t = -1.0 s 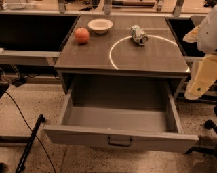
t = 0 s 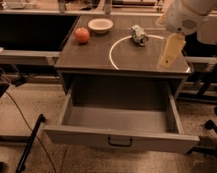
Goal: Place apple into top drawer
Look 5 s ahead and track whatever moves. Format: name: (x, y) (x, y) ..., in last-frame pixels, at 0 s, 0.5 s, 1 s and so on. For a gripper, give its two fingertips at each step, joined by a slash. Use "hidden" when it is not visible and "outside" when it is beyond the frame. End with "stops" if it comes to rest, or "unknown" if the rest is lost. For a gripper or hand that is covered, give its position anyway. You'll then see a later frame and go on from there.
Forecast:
red apple: (82, 35) (82, 35) (82, 35) (82, 35) (82, 35) (82, 35) (82, 35) (82, 35) (81, 35) (82, 31) (95, 26)
robot gripper with yellow fingers: (162, 68)/(157, 23) (135, 55)/(131, 16) (126, 48)/(120, 9) (114, 48)/(113, 13) (101, 46)/(104, 17) (87, 45)/(95, 21) (79, 46)/(88, 24) (76, 44)/(85, 27) (75, 40)/(79, 30) (77, 36)/(82, 25) (90, 34)/(94, 19)

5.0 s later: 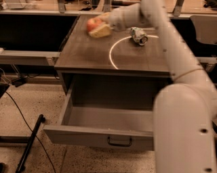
red apple: (95, 26) (110, 29) (122, 44) (121, 48) (121, 58) (121, 71) (121, 84) (118, 97) (116, 108) (115, 109) (115, 107)
robot gripper with yellow fingers: (90, 34)/(94, 19) (106, 39)/(109, 20) (118, 54)/(120, 34) (117, 58)/(120, 39) (116, 68)/(119, 49) (116, 81)/(120, 62) (116, 94)/(120, 75) (113, 106)/(117, 88) (112, 117)/(115, 100) (110, 117)/(114, 100) (111, 115)/(115, 99)

